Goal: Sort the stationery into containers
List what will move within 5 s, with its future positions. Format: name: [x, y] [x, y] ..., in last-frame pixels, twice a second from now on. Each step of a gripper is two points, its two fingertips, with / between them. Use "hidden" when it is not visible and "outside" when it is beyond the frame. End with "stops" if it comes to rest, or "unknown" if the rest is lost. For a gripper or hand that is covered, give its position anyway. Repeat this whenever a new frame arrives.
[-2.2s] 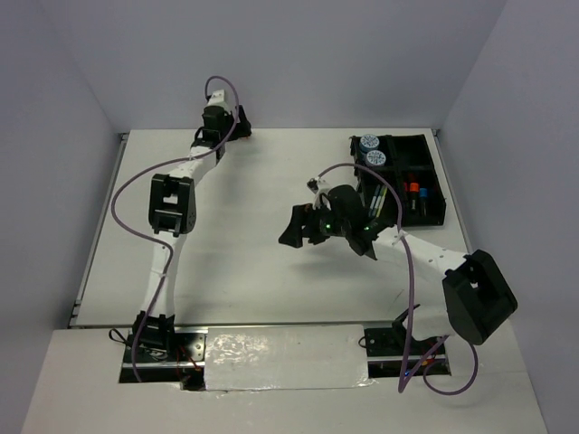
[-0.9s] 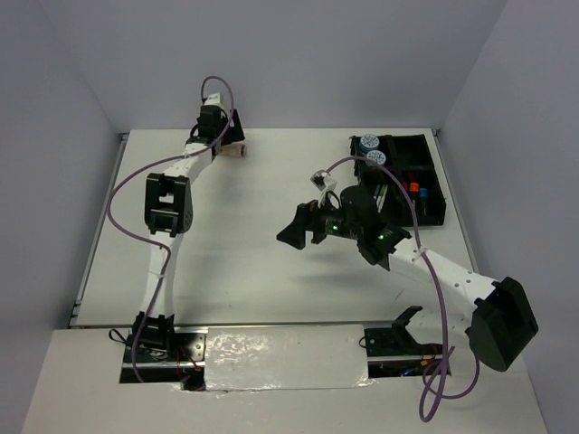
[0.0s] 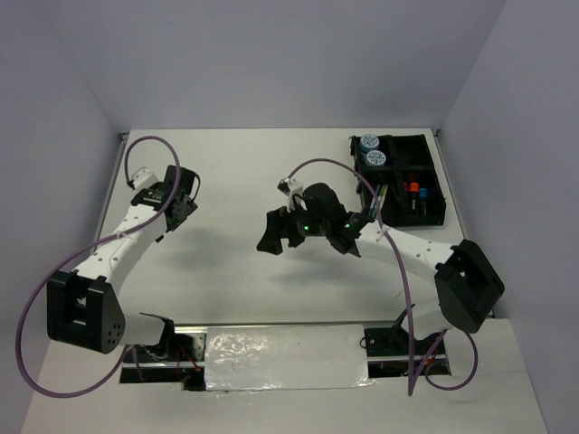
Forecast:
robot's left gripper: [157, 232]/[180, 212] [169, 220]/[195, 204] [138, 228]/[162, 206] [94, 273]/[107, 248] [88, 278]/[96, 260] [70, 272]/[78, 257] [67, 275]/[78, 267] [63, 272]/[75, 268] [63, 274]/[73, 271] [63, 269]/[74, 260] [79, 267]/[92, 240]
robot's right gripper: [258, 246]/[276, 235] [259, 247]/[278, 237] [252, 243]/[272, 235] [245, 239]/[262, 232] [246, 249]/[258, 240] [245, 250]/[255, 240] [245, 250]/[256, 240] [247, 247]/[258, 236] [253, 242]/[264, 231] [258, 241]/[269, 230] [261, 237]/[273, 226]

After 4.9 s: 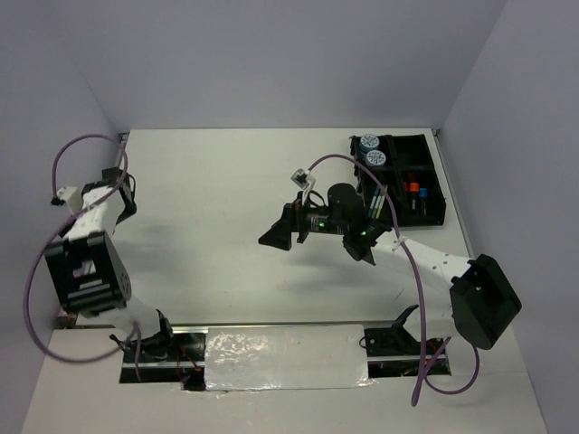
pink-capped tube of pens: [71, 299] [71, 299] hidden [71, 299] [71, 299] hidden hidden hidden hidden hidden [80, 234]
robot's left gripper: [75, 262]/[89, 241] [95, 314]/[98, 285] [89, 301]/[97, 270] [67, 299]/[83, 272] [67, 308]/[83, 280] [67, 346]/[66, 318] [68, 352]/[61, 325] [78, 354]/[68, 330] [76, 351]/[65, 327] [75, 343]/[73, 317] [77, 304]/[83, 278]
robot's right gripper: [259, 239]/[271, 227] [262, 238]/[274, 226] [266, 238]/[277, 224] [266, 239]/[276, 225] [272, 237]/[281, 225] [276, 233]/[285, 222] [278, 234]/[286, 222] [277, 234]/[286, 223] [276, 234]/[285, 224] [282, 235]/[291, 221] [282, 235]/[291, 222]

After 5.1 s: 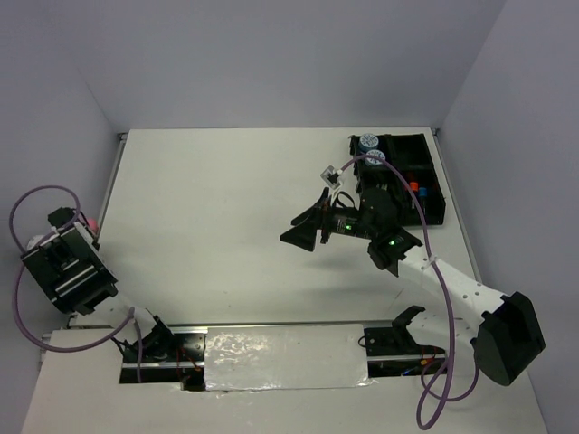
pink-capped tube of pens: [80, 234] [90, 224] [89, 226] [89, 228] [89, 228] hidden hidden hidden hidden hidden hidden
robot's left gripper: [79, 291]/[87, 264] [73, 240]/[91, 215] [79, 206]/[105, 191] [85, 216]/[110, 205] [80, 222]/[104, 219] [87, 224]/[106, 224] [81, 227]/[99, 226] [80, 227]/[99, 226] [81, 228]/[99, 227] [83, 227]/[99, 227] [90, 217]/[106, 216]

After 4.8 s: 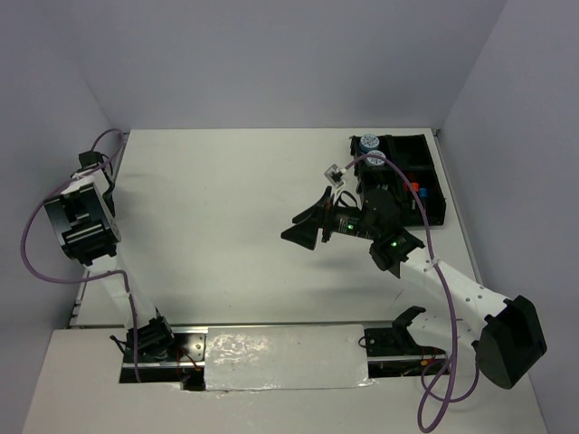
pink-capped tube of pens: hidden [93, 216] [93, 216] [93, 216] [93, 216] [93, 216] [93, 216] hidden [108, 204] [135, 198] [155, 190]
robot's left gripper: [86, 224]/[102, 224] [116, 207]/[116, 207] [102, 206]/[127, 203] [81, 214]/[104, 212] [87, 215]/[108, 214] [80, 217]/[103, 215] [85, 217]/[102, 216] [88, 215]/[105, 212] [99, 204]/[115, 201] [127, 194]/[143, 193] [150, 187]/[165, 187]

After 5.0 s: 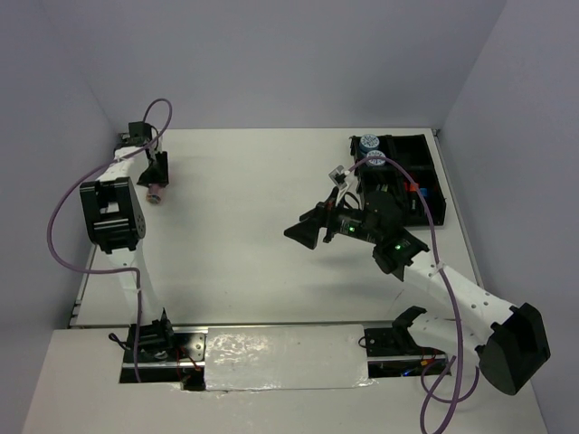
pink-capped tube of pens: [155, 190] [160, 189] [164, 189] [167, 192] [194, 178] [255, 185] [286, 200] [312, 179] [402, 150] [414, 146] [411, 153]
robot's left gripper: [150, 187]/[165, 187] [148, 189]/[171, 189] [159, 193]/[175, 192] [160, 195]/[175, 194] [177, 173]/[191, 170] [266, 197]/[271, 210] [292, 204]/[296, 216] [260, 174]/[285, 183] [179, 231]/[211, 240] stops
robot's right gripper: [285, 231]/[298, 218] [285, 230]/[299, 217] [287, 229]/[302, 216] [292, 225]/[308, 214] [300, 215]/[317, 206] [281, 193]/[295, 181] [271, 193]/[284, 183] [300, 148]/[313, 146] [400, 142]/[414, 142] [409, 124]/[424, 124] [403, 139]/[421, 139]

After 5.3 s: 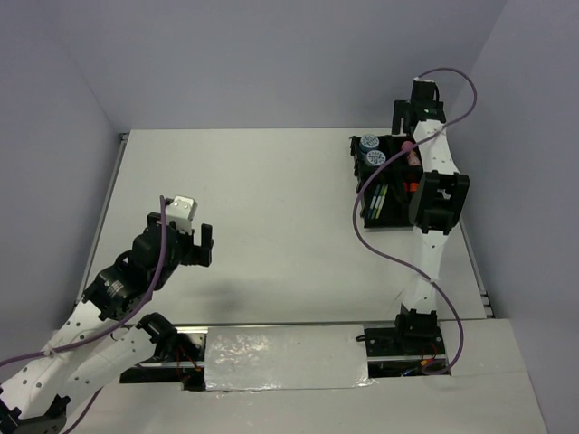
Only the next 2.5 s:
robot's left gripper: [180, 232]/[212, 240] [148, 193]/[186, 187] [124, 210]/[162, 201] [125, 224]/[163, 216] stops
robot's right gripper: [401, 131]/[428, 132] [393, 137]/[430, 138] [408, 220]/[445, 218] [404, 236]/[439, 236] stops

